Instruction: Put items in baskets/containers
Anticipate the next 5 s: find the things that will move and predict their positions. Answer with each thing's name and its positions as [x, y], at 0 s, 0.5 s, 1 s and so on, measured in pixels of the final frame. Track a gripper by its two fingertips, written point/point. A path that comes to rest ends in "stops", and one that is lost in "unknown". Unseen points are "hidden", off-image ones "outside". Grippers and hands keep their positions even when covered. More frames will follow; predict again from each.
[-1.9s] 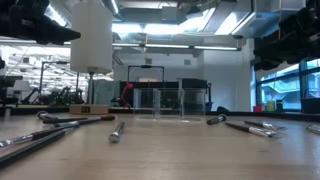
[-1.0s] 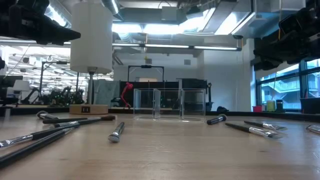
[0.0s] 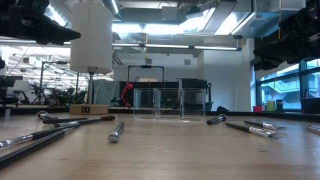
robot's left gripper: [81, 36]/[80, 36] [81, 36]/[81, 36] [81, 36]/[81, 36] [81, 36]/[80, 36] [82, 35]/[82, 34] [82, 35]/[82, 35] [89, 33]/[89, 33] [128, 43]/[128, 43] [178, 47]/[182, 46] [206, 71]/[213, 70] [226, 97]/[235, 98]
robot's right gripper: [256, 55]/[255, 55] [256, 55]/[255, 55] [256, 55]/[255, 55] [256, 55]/[255, 55] [253, 52]/[252, 53] [243, 55]/[243, 56] [241, 72]/[242, 73] [243, 77]/[244, 77] [247, 93]/[248, 94] [248, 98]/[249, 98] [239, 53]/[240, 53]

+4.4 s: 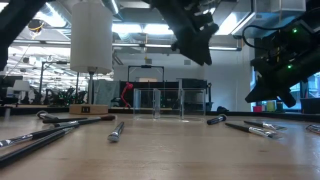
clear acrylic brush holder: [170, 105] [169, 105] [169, 105] [169, 105] [162, 104] [156, 104] stops
short round-headed makeup brush: [217, 120] [217, 120] [217, 120] [217, 120] [215, 120] [212, 120] [221, 114] [210, 77] [185, 55] [158, 48] [137, 57]
robot's left gripper: [203, 65]/[210, 65] [225, 98]/[234, 98] [216, 100]/[225, 101] [220, 103]/[229, 105] [212, 112]/[221, 115] [212, 118]/[220, 121] [221, 118]/[224, 119] [222, 76]/[225, 77] [191, 45]/[193, 46] [164, 46]/[166, 48] [142, 58]/[143, 60]
robot's right gripper: [247, 101]/[248, 102] [239, 58]/[240, 59] [242, 50]/[245, 51] [244, 55]/[252, 57] [244, 55]/[251, 57] [244, 54]/[250, 57] [244, 54]/[250, 57] [242, 51]/[248, 53] stops

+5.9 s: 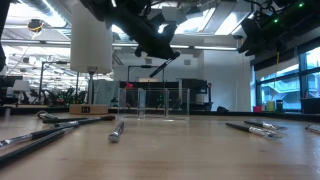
short round-headed makeup brush: [166, 64] [165, 80] [164, 95] stops
robot's left gripper: [173, 58]/[175, 57] [169, 59]/[172, 58] [164, 67]/[167, 66] [156, 46]/[160, 46] [100, 71]/[104, 70] [95, 105]/[99, 107] [90, 114]/[94, 116] [95, 114]/[99, 116] [95, 115]/[99, 116] [98, 114]/[103, 117] [94, 118]/[99, 120]
robot's right gripper: [239, 53]/[245, 55] [237, 56]/[243, 58] [228, 52]/[234, 55] [218, 45]/[223, 48] [211, 13]/[213, 19] [208, 7]/[211, 13] [200, 16]/[203, 21] stops

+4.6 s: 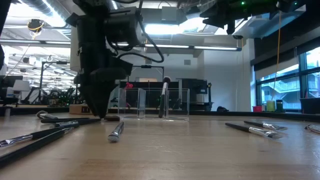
makeup brush with reddish-brown bristles: [81, 120] [79, 119] [80, 116] [82, 114] [135, 76] [163, 63] [159, 86] [153, 96] [150, 97] stops
thick makeup brush with dark bristles: [49, 117] [48, 116] [43, 116] [38, 115] stops
robot's left gripper: [96, 116]/[101, 119] [95, 117]/[100, 120] [92, 120]/[95, 121] [100, 114]/[101, 115] [149, 68]/[151, 68] [167, 50]/[169, 50] [164, 70]/[167, 70] [159, 61]/[167, 60] [106, 55]/[114, 53] [32, 81]/[47, 84] [28, 85]/[48, 91]
robot's right gripper: [200, 17]/[203, 22] [200, 17]/[203, 22] [200, 17]/[203, 22] [200, 17]/[203, 22] [205, 14]/[208, 19] [207, 13]/[209, 18] [207, 14]/[210, 19] [207, 14]/[210, 19] [207, 16]/[209, 21] [207, 19]/[208, 26] [209, 26]/[210, 32]

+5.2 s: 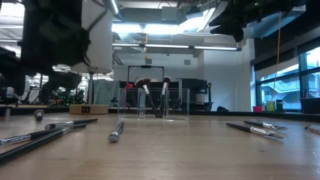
thick makeup brush with dark bristles: [38, 115] [38, 115] [44, 116] [49, 116] [50, 116] [46, 113] [79, 92] [137, 60] [158, 69] [153, 93] [153, 98]
robot's left gripper: [22, 96]/[42, 102] [28, 107]/[46, 112] [33, 115]/[47, 118] [59, 115]/[63, 115] [57, 116]/[61, 117] [53, 120]/[59, 120] [92, 81]/[96, 80] [146, 42]/[150, 41] [159, 63]/[162, 62] [157, 68]/[164, 66] [152, 32]/[158, 27]
robot's right gripper: [209, 26]/[210, 32] [209, 26]/[210, 32] [209, 26]/[210, 32] [209, 28]/[211, 34] [209, 28]/[211, 34] [209, 28]/[211, 34] [210, 26]/[212, 32] [219, 18]/[220, 25] [222, 17]/[223, 23] [222, 18]/[224, 25] [223, 24]/[224, 30]

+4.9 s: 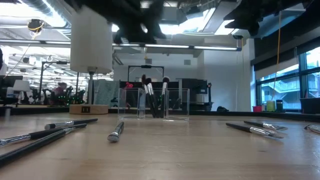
slim flat-tipped makeup brush: [265, 125] [265, 125] [265, 125] [265, 125] [265, 125] [267, 125] [269, 125] [233, 97] [184, 57] [174, 63] [174, 82]
robot's left gripper: [156, 41]/[164, 37] [152, 40]/[156, 37] [192, 66]/[193, 68] [172, 35]/[177, 39] [140, 32]/[145, 33] [136, 36]/[141, 37] [136, 28]/[141, 29] [123, 19]/[128, 19] [118, 19]/[122, 20] [115, 19]/[120, 21] [115, 22]/[120, 24]
robot's right gripper: [223, 22]/[224, 28] [224, 28]/[223, 37] [270, 52]/[264, 61] [315, 102]/[294, 106] [286, 105]/[265, 105] [279, 126]/[262, 125] [273, 132]/[271, 131] [233, 102]/[231, 102] [172, 34]/[172, 35] [178, 66]/[178, 67] [176, 69]/[179, 73]

